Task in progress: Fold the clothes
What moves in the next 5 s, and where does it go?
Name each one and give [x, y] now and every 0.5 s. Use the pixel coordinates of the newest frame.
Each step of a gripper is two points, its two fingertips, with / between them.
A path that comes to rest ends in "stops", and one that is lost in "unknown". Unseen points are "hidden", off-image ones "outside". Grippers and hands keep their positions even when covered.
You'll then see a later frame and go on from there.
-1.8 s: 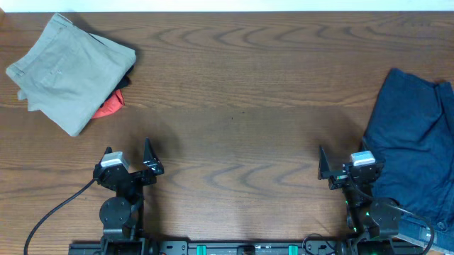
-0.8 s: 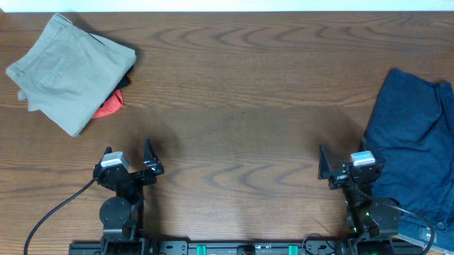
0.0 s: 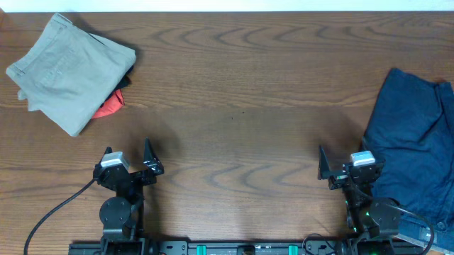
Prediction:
navy blue shorts: [420, 153] [420, 153] [420, 153] [420, 153] [420, 153] [392, 137] [365, 123] [355, 117] [383, 119] [399, 143] [399, 143]
gray shorts: hidden hidden hidden [429, 161] [429, 161] [394, 150] [362, 139] [348, 134] [342, 132] stops
robot's left gripper: [112, 147]/[148, 140] [118, 146]/[154, 142] [119, 146]/[156, 141] [132, 143]/[167, 140] [132, 143]/[167, 140] [131, 141]/[167, 138] [131, 141]/[167, 138] [130, 128]/[166, 127] [136, 129]/[170, 127] [145, 122]/[178, 121] [193, 132]/[221, 139]
robot's right gripper: [321, 146]/[360, 138] [321, 147]/[358, 141] [322, 147]/[359, 144] [342, 163]/[369, 172] [355, 179]/[361, 181] [343, 125]/[343, 125] [296, 82]/[296, 82] [287, 87]/[287, 87] outside outside [368, 126]/[385, 137]

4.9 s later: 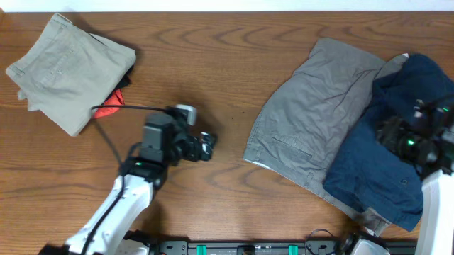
navy blue shorts: [399, 143] [399, 143] [399, 143] [399, 143] [393, 143] [356, 141] [323, 138] [324, 137] [352, 138] [386, 142] [397, 144]
gray shorts: [342, 132] [342, 132] [342, 132] [342, 132] [336, 129] [303, 119] [274, 111] [274, 111] [275, 112] [272, 110] [270, 108]
robot's left gripper: [187, 129]/[215, 136] [205, 128]/[232, 137] [234, 142]/[258, 156] [249, 148]/[256, 151] [252, 154]/[253, 154] [191, 102]/[192, 102] [178, 106]/[179, 106] [172, 107]/[173, 107] [171, 107]/[172, 107] [158, 83]/[158, 83] [138, 109]/[167, 99]
robot's right gripper: [378, 125]/[394, 137] [339, 139]/[357, 148] [341, 144]/[360, 153] [341, 144]/[360, 152] [342, 142]/[360, 151] [344, 141]/[364, 150] [302, 122]/[328, 125] [287, 120]/[304, 121] [358, 118]/[358, 118] [447, 143]/[451, 148] [403, 112]/[414, 120]

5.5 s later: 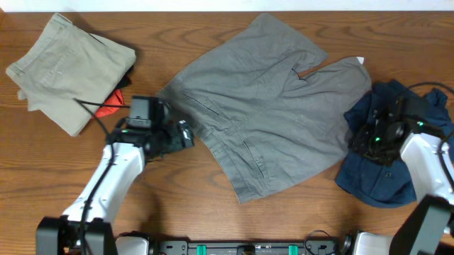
navy blue shorts: [397, 144] [417, 140] [426, 141] [436, 141] [442, 142] [444, 142] [444, 142] [444, 142] [444, 143] [444, 144] [443, 148]
gray shorts: [270, 108] [271, 108] [272, 108] [272, 108] [272, 108] [272, 108] [271, 105] [270, 103] [261, 102] [249, 99] [243, 98]
robot's left gripper: [164, 143]/[194, 135] [190, 156]/[219, 154] [200, 155]/[228, 155] [201, 154]/[229, 156] [201, 155]/[229, 157] [218, 150]/[232, 151] [194, 107]/[198, 107] [180, 119]/[197, 115] [208, 130]/[215, 130] [175, 109]/[175, 108] [156, 159]/[184, 147]
robot's right gripper: [350, 145]/[361, 151] [393, 171]/[404, 185] [360, 129]/[369, 134] [371, 138]/[381, 145] [394, 129]/[404, 141] [362, 126]/[375, 136] [360, 136]/[373, 146] [359, 137]/[374, 147] [359, 138]/[373, 149] [359, 139]/[374, 150] [340, 139]/[356, 148]

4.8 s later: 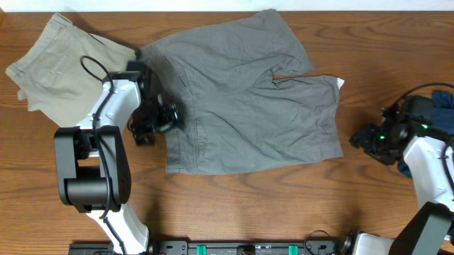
gray shorts: [243, 98] [243, 98] [243, 98] [241, 98] [245, 99] [261, 101] [262, 142] [284, 103] [268, 98] [258, 96] [258, 96]
robot's left gripper: [155, 139]/[183, 127] [164, 170]/[188, 160] [173, 169]/[180, 166] [170, 164]/[175, 162] [164, 152]/[164, 152] [143, 127]/[144, 127] [127, 116]/[128, 116] [174, 64]/[175, 64] [156, 48]/[189, 42] [152, 116]/[185, 110] [160, 124]/[185, 119]
robot's right gripper: [352, 139]/[368, 149] [329, 143]/[344, 151] [328, 140]/[339, 146] [325, 136]/[325, 136] [328, 130]/[328, 130] [400, 93]/[400, 93] outside [423, 41]/[423, 41] [403, 34]/[416, 42] [350, 106]/[365, 112] [311, 140]/[320, 141]

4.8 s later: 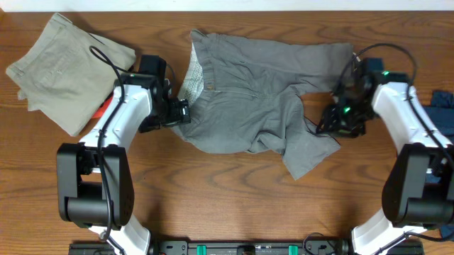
robot's left gripper: [156, 125]/[187, 119] [172, 121]/[174, 121] [172, 123]/[173, 123] [171, 128]/[172, 128] [162, 132]/[163, 132] [156, 135]/[171, 131] [159, 134]/[182, 128] [166, 134]/[181, 130] [160, 122]/[184, 116] [182, 131]/[183, 131] [168, 133]/[169, 133]
robot's right gripper: [319, 130]/[332, 133] [317, 136]/[317, 136] [323, 130]/[335, 133] [318, 145]/[318, 145] [360, 97]/[365, 99] [318, 141]/[332, 146] [319, 144]/[319, 144] [319, 144]/[319, 144] [320, 144]/[320, 144] [320, 144]/[320, 144] [374, 84]/[378, 87]

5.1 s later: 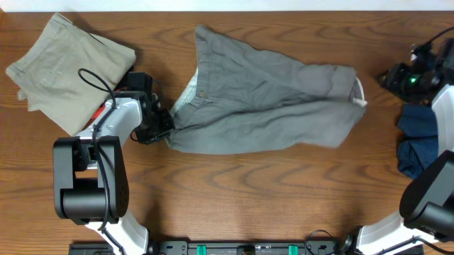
gray shorts: [259, 99] [260, 103] [255, 101] [251, 96] [248, 86] [248, 86] [250, 89] [254, 94] [254, 94] [251, 90] [249, 87]
robot's left gripper: [167, 133]/[168, 132] [167, 133]/[167, 133] [166, 137]/[167, 137] [159, 112]/[160, 111] [160, 109]/[160, 108] [160, 109]/[160, 108] [160, 111]/[160, 111] [160, 115]/[161, 115] [160, 117]/[161, 117] [160, 119]/[161, 119] [163, 121]/[164, 121]
robot's right gripper: [378, 76]/[389, 83] [347, 124]/[359, 132] [324, 134]/[324, 134] [346, 62]/[355, 66] [320, 104]/[336, 110] [305, 119]/[319, 120] [309, 136]/[309, 136] [347, 121]/[354, 124] [314, 156]/[328, 161] [306, 155]/[306, 155] [329, 134]/[329, 134]

